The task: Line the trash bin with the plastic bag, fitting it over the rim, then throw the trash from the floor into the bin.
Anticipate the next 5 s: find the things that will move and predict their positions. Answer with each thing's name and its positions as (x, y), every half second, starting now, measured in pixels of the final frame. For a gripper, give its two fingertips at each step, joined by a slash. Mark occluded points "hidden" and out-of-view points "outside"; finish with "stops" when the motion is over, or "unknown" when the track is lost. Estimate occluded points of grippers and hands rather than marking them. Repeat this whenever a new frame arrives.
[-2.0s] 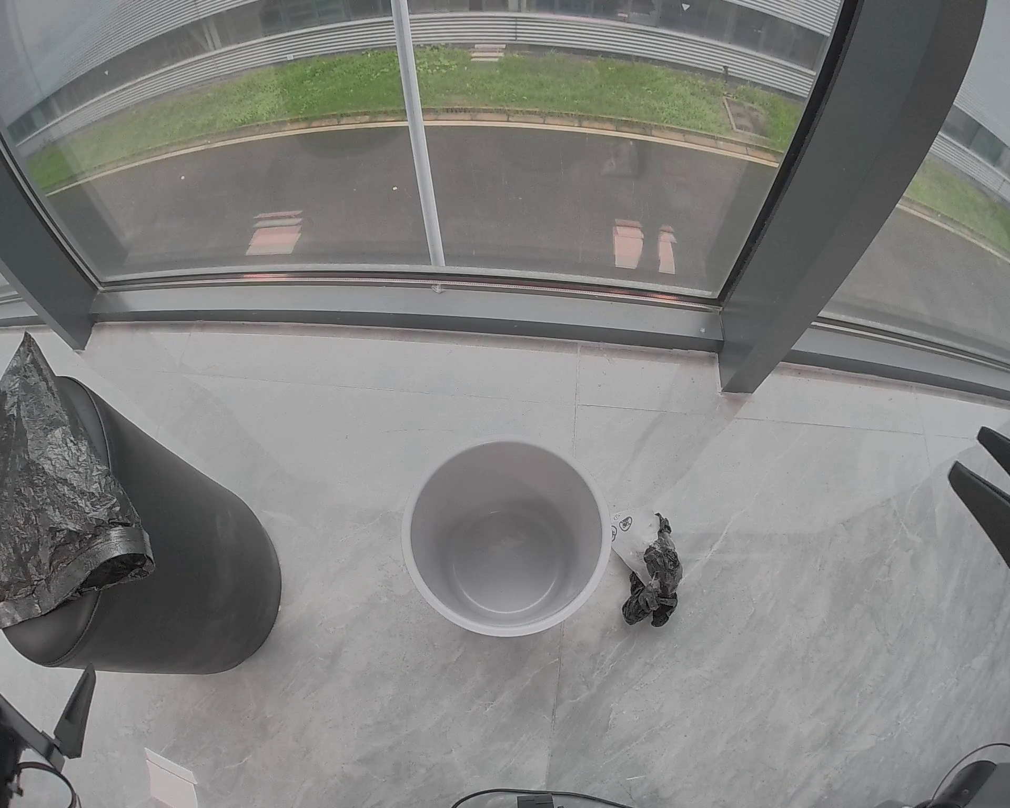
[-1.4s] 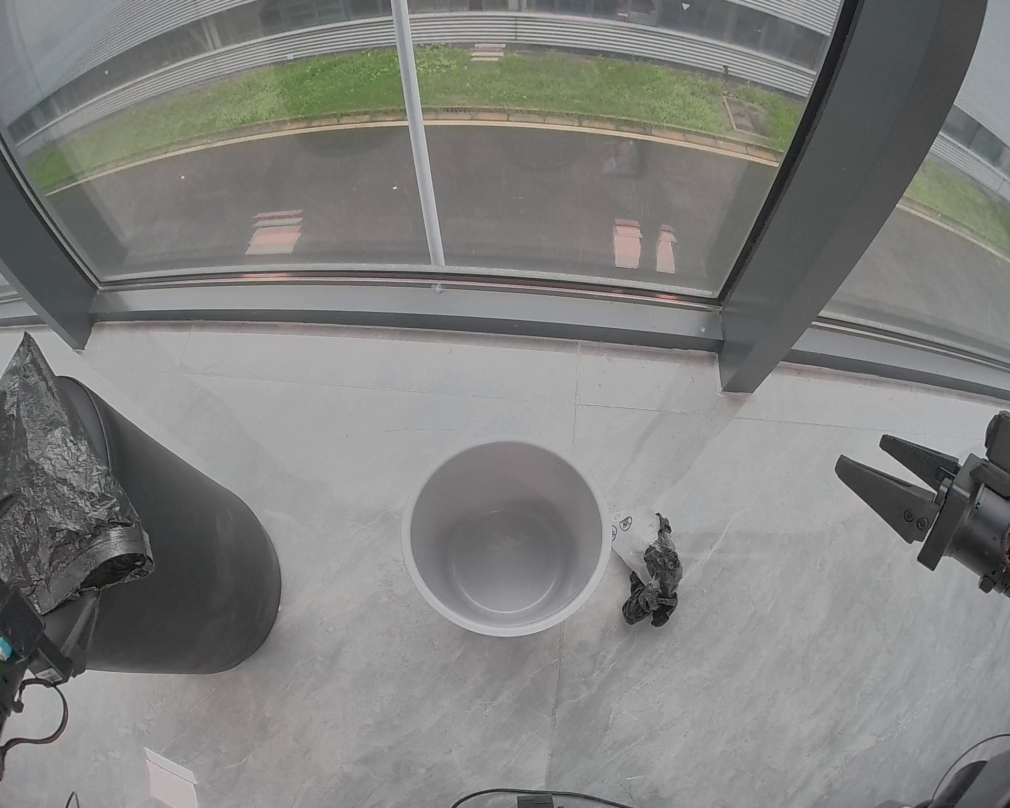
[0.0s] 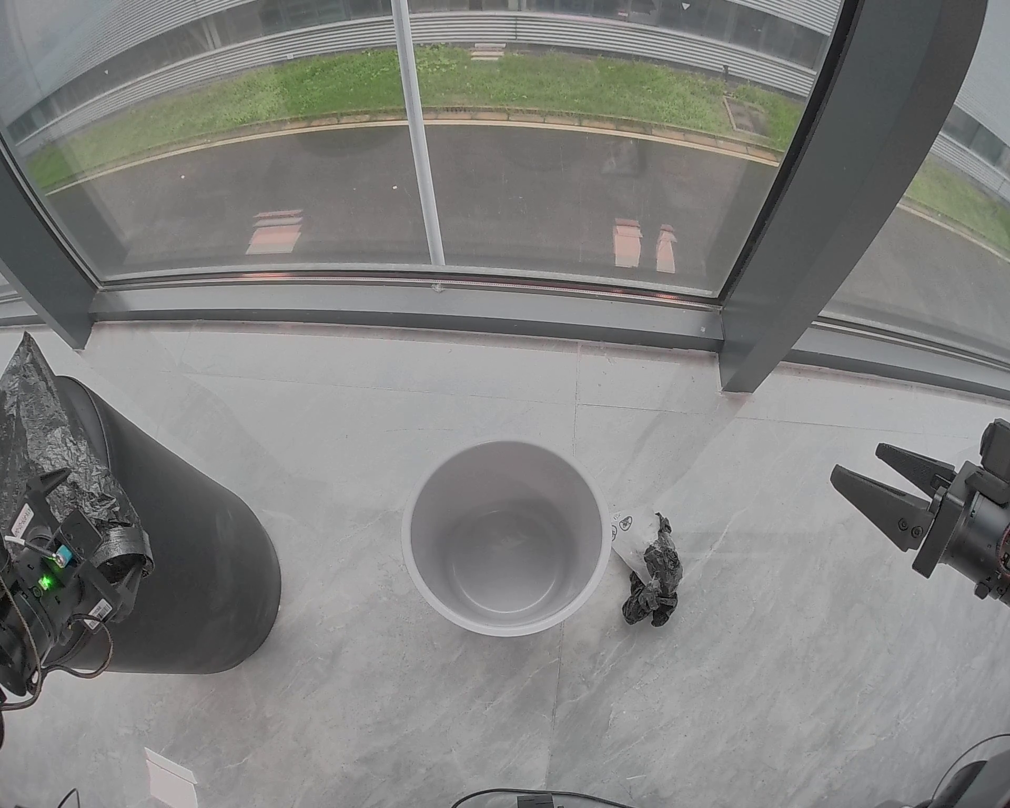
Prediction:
black plastic bag: (47, 502) (46, 499) (43, 487) (57, 461) (138, 450) (252, 446) (315, 363) (388, 340) (408, 334) (396, 311) (387, 306)
robot's left gripper: (73, 479)/(139, 561) (80, 471)/(127, 527) (105, 498)/(108, 501) (110, 418)/(113, 418) (185, 362)/(186, 358) (169, 326)/(164, 319) (202, 233)/(196, 222) (390, 232)/(387, 221) (394, 182)/(390, 171) (378, 181)/(374, 169) (368, 178)/(363, 165)
robot's right gripper: (839, 473)/(880, 452) (839, 473)/(880, 451) (840, 475)/(881, 453) (843, 479)/(883, 455) (825, 505)/(868, 476) (741, 543)/(791, 488) (527, 602)/(630, 524) (447, 711)/(554, 620) (440, 666)/(546, 594) (447, 618)/(551, 558) (430, 574)/(536, 522)

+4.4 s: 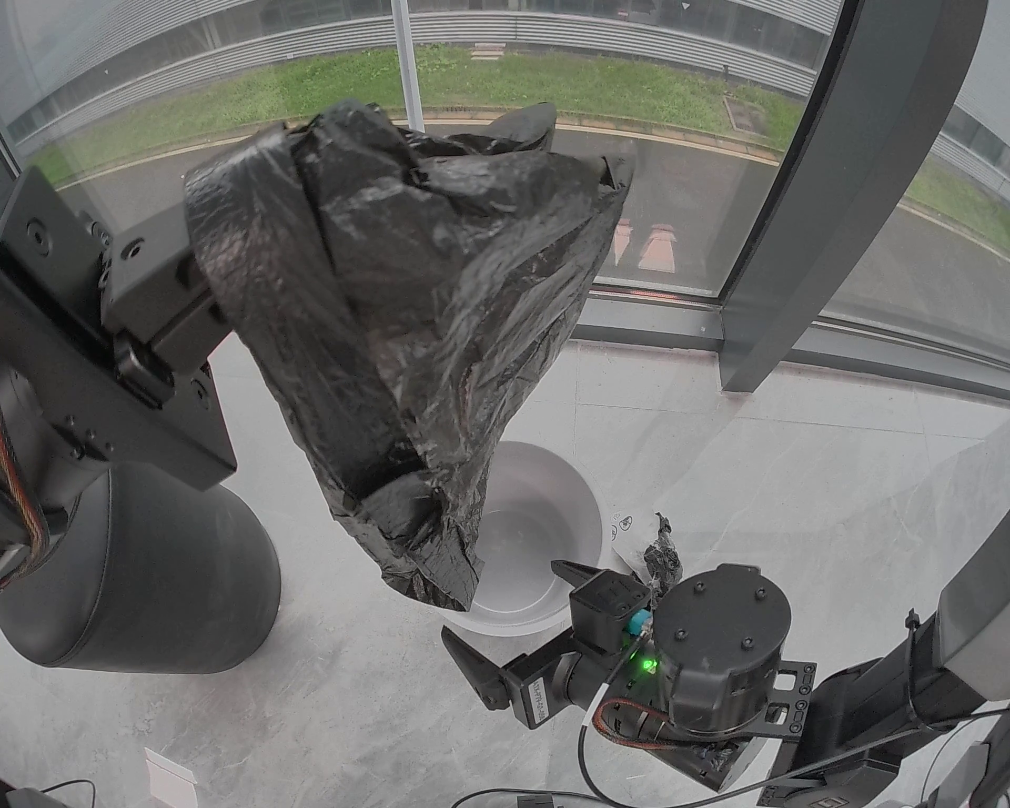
black plastic bag: (398, 312) (388, 307) (380, 301) (380, 395) (435, 513) (462, 556) (481, 556) (480, 558) (479, 569) (493, 601) (488, 595)
robot's left gripper: (380, 180)/(376, 168) (373, 178)/(368, 166) (347, 175)/(342, 163) (339, 235)/(334, 225) (359, 408)/(357, 401) (397, 454)/(396, 449) (428, 485)/(428, 480) (428, 498)/(429, 493) (429, 493)/(429, 488) (442, 524)/(442, 520) (449, 521)/(450, 517)
robot's right gripper: (448, 633)/(552, 570) (430, 574)/(537, 524) (480, 557)/(494, 550) (509, 613)/(513, 610) (550, 692)/(553, 688) (542, 688)/(545, 685) (513, 611)/(516, 610) (509, 625)/(513, 623) (507, 609)/(510, 608) (518, 657)/(521, 657) (500, 641)/(503, 641)

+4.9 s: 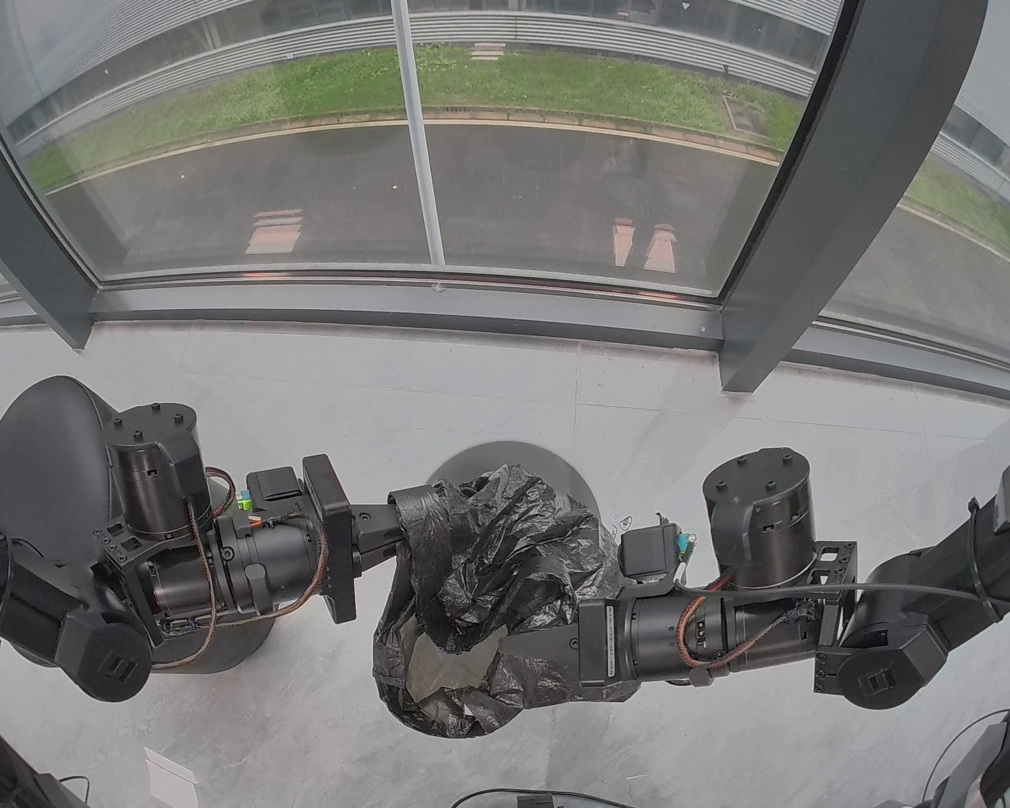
black plastic bag: (491, 601) (476, 569) (472, 537) (475, 529) (472, 519) (476, 528) (479, 537) (483, 543) stops
robot's left gripper: (450, 525)/(450, 521) (434, 500)/(434, 495) (434, 450)/(434, 446) (437, 449)/(437, 445) (435, 434)/(435, 430) (440, 458)/(441, 454) (447, 476)/(447, 472) (456, 482)/(456, 479) (460, 499)/(460, 496) stops
robot's right gripper: (504, 646)/(507, 646) (485, 594)/(488, 595) (493, 560)/(495, 560) (496, 541)/(499, 542) (495, 528)/(498, 528) (506, 533)/(508, 534) (516, 547)/(519, 547) (517, 550)/(520, 550) (518, 550)/(521, 551) (527, 553)/(529, 553) (523, 541)/(526, 541)

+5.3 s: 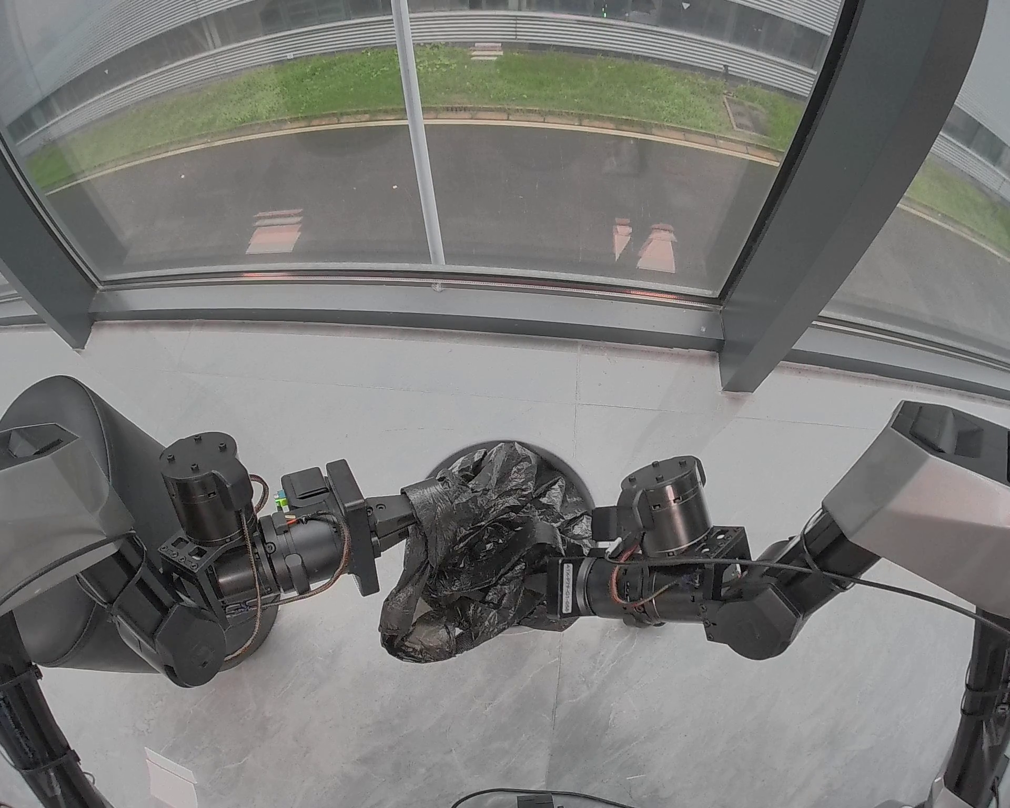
black plastic bag: (486, 549) (501, 561) (510, 563) (511, 558) (508, 553) stops
robot's left gripper: (452, 509)/(452, 506) (450, 515)/(450, 512) (450, 510)/(450, 507) (449, 516)/(449, 512) (449, 515)/(449, 512) (443, 495)/(443, 492) (443, 487)/(442, 484) (448, 498)/(448, 495) (445, 515)/(447, 512) (444, 501)/(446, 499) (445, 501)/(448, 499)
robot's right gripper: (529, 583)/(532, 583) (575, 624)/(578, 623) (609, 604)/(611, 604) (611, 591)/(614, 591) (581, 588)/(643, 583) (576, 551)/(650, 532) (471, 562)/(559, 519) (447, 580)/(530, 538) (449, 583)/(532, 540) (463, 601)/(547, 557) (445, 609)/(526, 566)

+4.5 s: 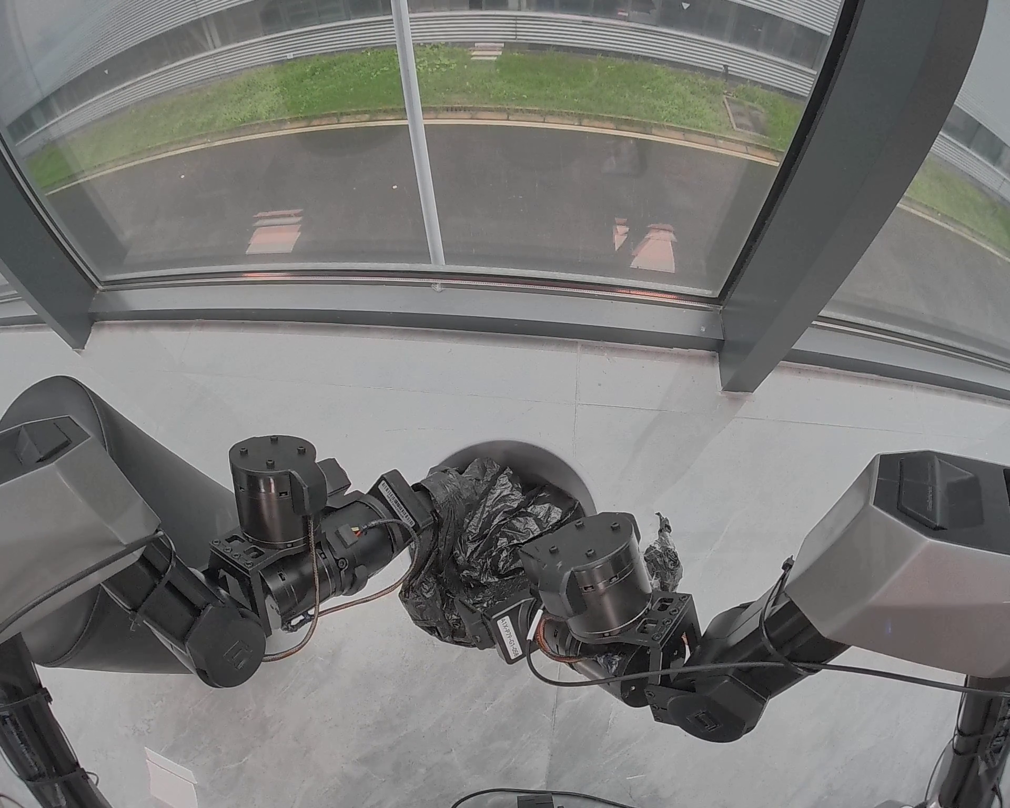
black plastic bag: (499, 554) (501, 553) (502, 550) (503, 548) (503, 545) (503, 543) (504, 538) (505, 530) (505, 526) (504, 523) (503, 516)
robot's left gripper: (444, 501)/(446, 499) (445, 501)/(448, 499) (446, 503)/(448, 501) (448, 504)/(451, 502) (448, 507)/(450, 505) (440, 515)/(443, 513) (434, 512)/(437, 510) (417, 507)/(419, 505) (422, 491)/(423, 489) (416, 493)/(418, 492) (407, 477)/(408, 475)
robot's right gripper: (463, 601)/(547, 557) (445, 609)/(526, 566) (447, 567)/(529, 532) (470, 558)/(502, 545) (489, 548)/(493, 546) (529, 499)/(533, 497) (545, 441)/(549, 439) (552, 423)/(556, 421) (565, 420)/(570, 418) (579, 424)/(583, 422) (570, 411)/(574, 409)

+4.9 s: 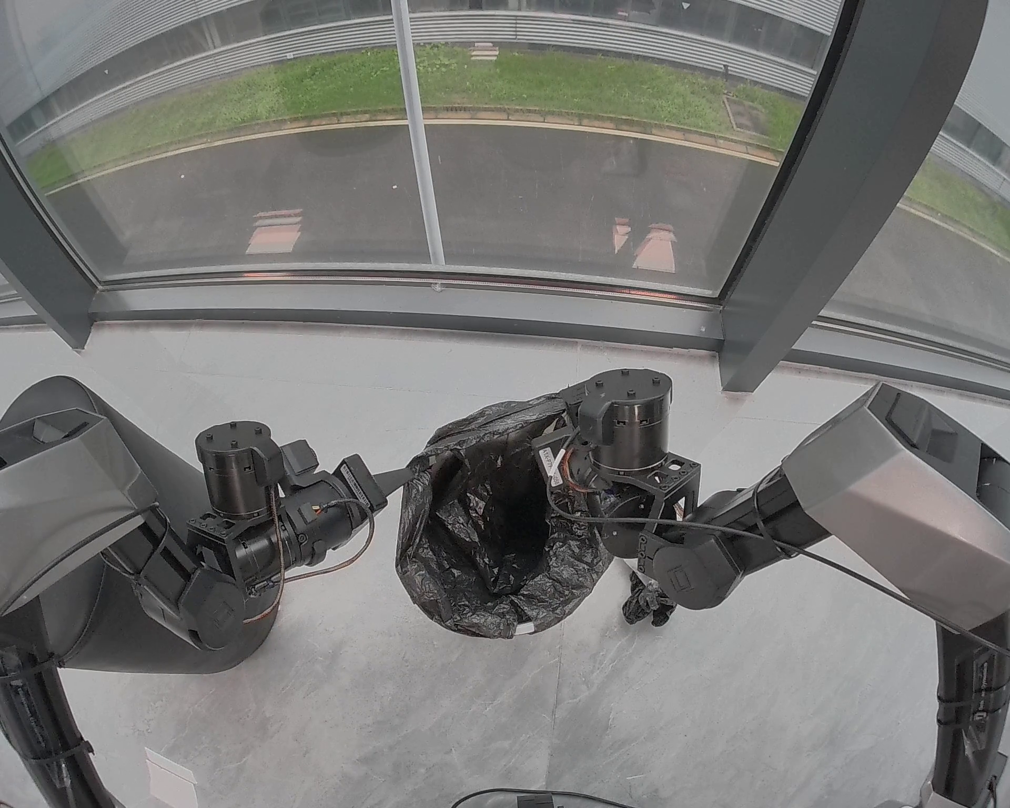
robot's left gripper: (409, 481)/(411, 479) (401, 475)/(403, 474) (392, 475)/(394, 474) (385, 480)/(387, 478) (365, 480)/(367, 479) (339, 462)/(411, 469) (360, 513)/(430, 542) (370, 490)/(440, 517) (356, 473)/(424, 495) (341, 466)/(407, 485) (335, 470)/(401, 488)
robot's right gripper: (573, 412)/(577, 410) (557, 412)/(561, 410) (550, 412)/(554, 410) stops

